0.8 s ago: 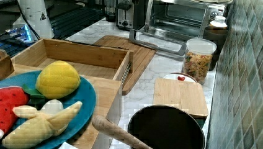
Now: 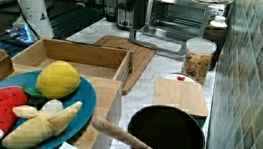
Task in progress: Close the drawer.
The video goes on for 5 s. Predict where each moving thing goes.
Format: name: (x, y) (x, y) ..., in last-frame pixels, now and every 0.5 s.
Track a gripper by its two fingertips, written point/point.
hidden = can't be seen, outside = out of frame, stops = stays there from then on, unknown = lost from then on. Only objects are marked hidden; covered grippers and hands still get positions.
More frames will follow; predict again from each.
wooden drawer: (75, 65) (75, 65) (75, 65) (75, 65) (75, 65) (74, 66) (72, 68) (70, 70) (66, 75) (59, 83) (51, 91)
black robot gripper: (129, 11)/(131, 10) (122, 23)/(124, 23) (114, 34)/(116, 33) (108, 39)/(110, 39) (103, 45)/(105, 44) (99, 48)/(101, 47) (97, 50)/(99, 49) (95, 52)/(97, 51) (91, 56)/(93, 55) (85, 64)/(87, 63) (79, 72)/(82, 71)

